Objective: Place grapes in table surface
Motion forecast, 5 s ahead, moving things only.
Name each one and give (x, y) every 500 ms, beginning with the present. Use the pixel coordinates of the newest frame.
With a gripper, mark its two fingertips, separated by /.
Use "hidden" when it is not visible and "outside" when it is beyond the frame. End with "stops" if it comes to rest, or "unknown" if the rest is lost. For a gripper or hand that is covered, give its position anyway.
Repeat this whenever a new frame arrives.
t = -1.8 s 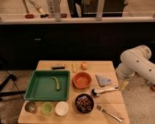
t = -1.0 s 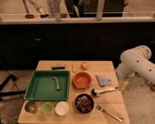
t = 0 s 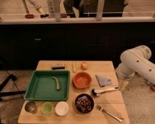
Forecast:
robot's right gripper: (120, 90)/(116, 73) (120, 90)/(116, 73) (119, 90)/(114, 73) (104, 92)/(100, 74) (96, 96)/(92, 78) (95, 96)/(92, 78) (90, 101)/(88, 83) (85, 103)/(84, 85) (83, 107)/(81, 89) (83, 109)/(83, 92) (84, 110)/(84, 94)

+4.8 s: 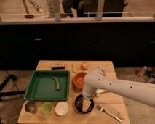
bunch of red grapes: (84, 105) (85, 105) (85, 105) (86, 103) (88, 100) (95, 97) (103, 94) (111, 97) (111, 100) stops
robot's right gripper: (84, 110)/(83, 93) (84, 108)/(84, 97) (84, 103)/(84, 102) (85, 101)/(85, 99) (87, 96)/(87, 94) (93, 91)/(93, 90) (101, 89)/(101, 88) (109, 92)/(109, 91) (110, 95)/(110, 94) (110, 96)/(110, 95) (109, 99)/(110, 92)

